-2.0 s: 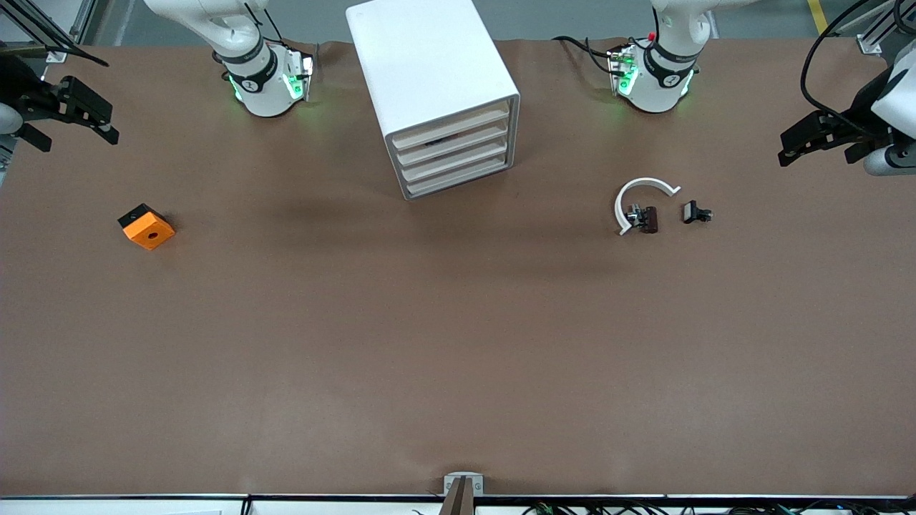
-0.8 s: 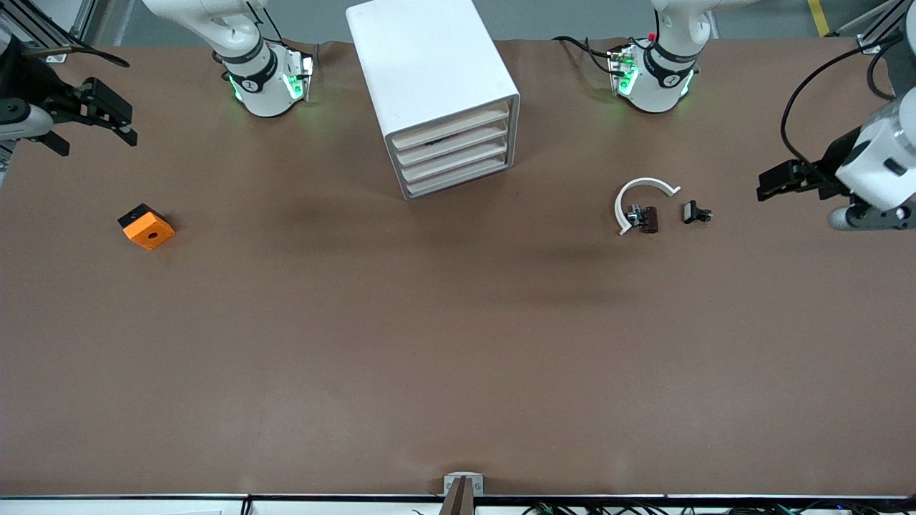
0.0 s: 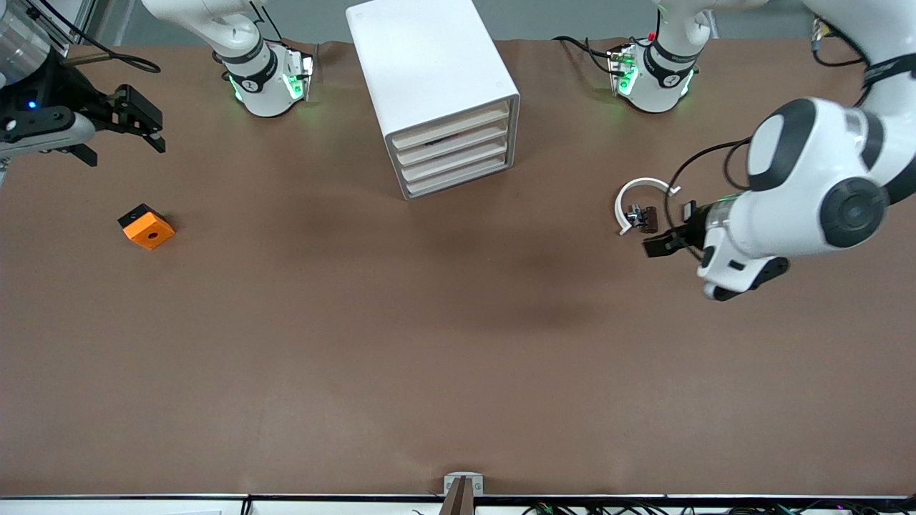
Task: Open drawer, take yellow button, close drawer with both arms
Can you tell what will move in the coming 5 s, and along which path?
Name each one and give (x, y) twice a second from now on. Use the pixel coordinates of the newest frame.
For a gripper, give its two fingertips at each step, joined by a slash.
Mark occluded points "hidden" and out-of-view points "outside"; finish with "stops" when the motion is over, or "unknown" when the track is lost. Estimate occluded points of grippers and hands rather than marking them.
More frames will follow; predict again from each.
white cabinet drawer: (435, 82) (435, 82) (435, 82) (435, 82) (435, 82) (435, 82) (435, 82) (435, 82) (435, 82) (445, 105) (455, 131)
robot's left gripper: (649, 243)/(691, 224) (619, 248)/(653, 218) (604, 257)/(617, 214) (564, 235)/(571, 195) (512, 201)/(513, 166) (497, 165)/(498, 131) (478, 144)/(479, 119) (469, 127)/(470, 110) (467, 118)/(467, 114) (477, 137)/(477, 133) (493, 165)/(492, 161)
robot's right gripper: (99, 160)/(161, 148) (129, 171)/(191, 154) (162, 184)/(223, 165) (178, 182)/(240, 173) (194, 173)/(252, 180) (201, 163)/(258, 171) (202, 162)/(259, 170) (203, 162)/(260, 170) (203, 162)/(261, 170) (206, 162)/(264, 169) (238, 161)/(295, 168)

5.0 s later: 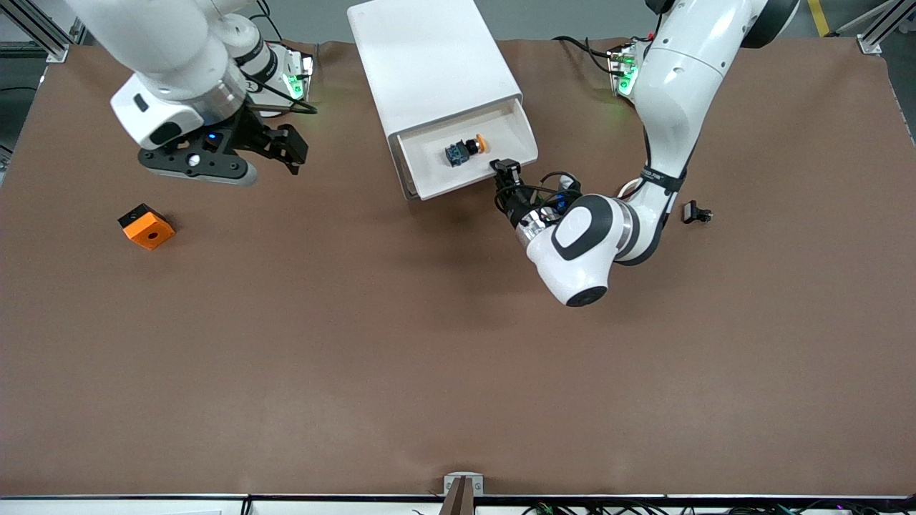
white cabinet drawer: (455, 130) (462, 148) stops
yellow push button with dark body: (465, 150) (468, 166) (468, 167) (468, 167) (468, 167) (468, 167) (468, 167) (468, 167) (471, 167) (473, 166) (423, 165)
robot's left gripper: (492, 164)/(492, 160) (503, 197)/(503, 182) (525, 237)/(526, 201) (564, 275)/(572, 231) (615, 311)/(620, 263) (659, 309)/(678, 266) (711, 295)/(747, 265) (737, 281)/(783, 259) (733, 274)/(778, 253) (703, 271)/(749, 253) (667, 265)/(713, 252)
robot's right gripper: (236, 162)/(293, 168) (303, 142)/(351, 166) (367, 158)/(398, 194) (405, 167)/(431, 204) (426, 168)/(449, 205) (437, 164)/(460, 197) (441, 161)/(465, 194) (447, 163)/(467, 190) (452, 171)/(464, 185) (453, 171)/(465, 185) (408, 174)/(424, 187)

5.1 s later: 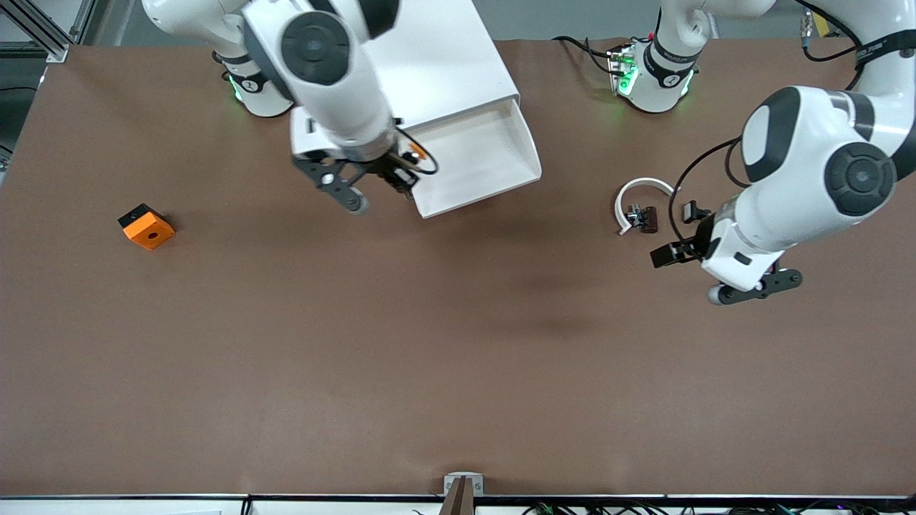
white cabinet drawer: (462, 149) (462, 149) (462, 149) (460, 144) (451, 123) (439, 92) (435, 82) stops
yellow push button with dark body: (406, 164) (318, 187) (228, 227) (197, 253) (187, 270) (184, 282) (187, 288) stops
robot's left gripper: (656, 263)/(702, 251) (596, 259)/(639, 247) (527, 242)/(567, 226) (483, 212)/(521, 197) (466, 186)/(504, 173) (451, 160)/(488, 148) (443, 146)/(480, 133) (450, 159)/(486, 144) (502, 226)/(539, 206) (541, 256)/(578, 234) (589, 285)/(626, 261)
robot's right gripper: (384, 173)/(401, 187) (303, 197)/(323, 206) (209, 244)/(230, 248) (189, 273)/(209, 274) (173, 287)/(192, 286) (172, 298)/(189, 298) (175, 302)/(192, 302) (175, 304)/(192, 304) (155, 310)/(194, 310) (118, 297)/(162, 297) (73, 252)/(125, 252)

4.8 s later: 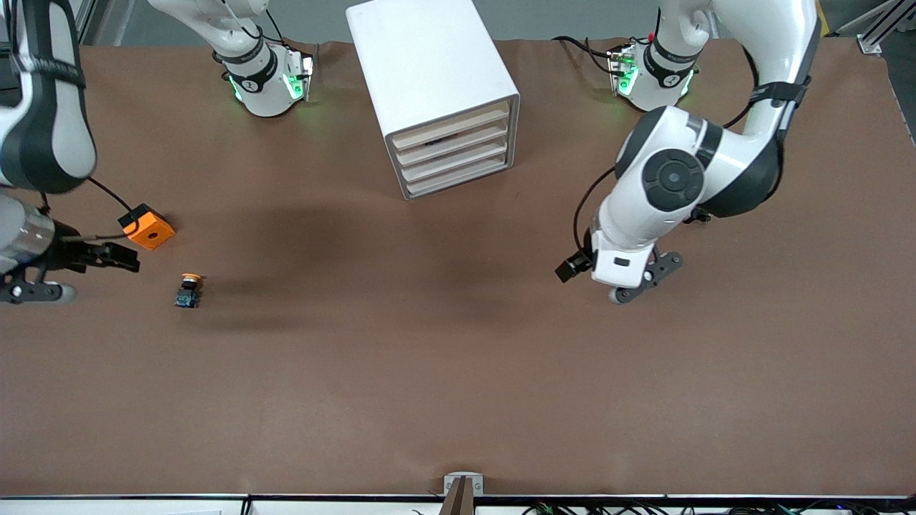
robot's left gripper: (568, 275)/(604, 250) (648, 294)/(687, 268) (724, 284)/(769, 262) (764, 235)/(817, 217) (779, 169)/(838, 158) (773, 146)/(832, 137) (769, 151)/(828, 143) (767, 150)/(826, 143) (766, 149)/(824, 142) (769, 150)/(828, 143) (774, 160)/(834, 153)
robot's right gripper: (85, 268)/(135, 267) (67, 241)/(121, 239) (83, 237)/(140, 234) (64, 229)/(124, 227) (48, 203)/(110, 200) (49, 195)/(111, 192) stops

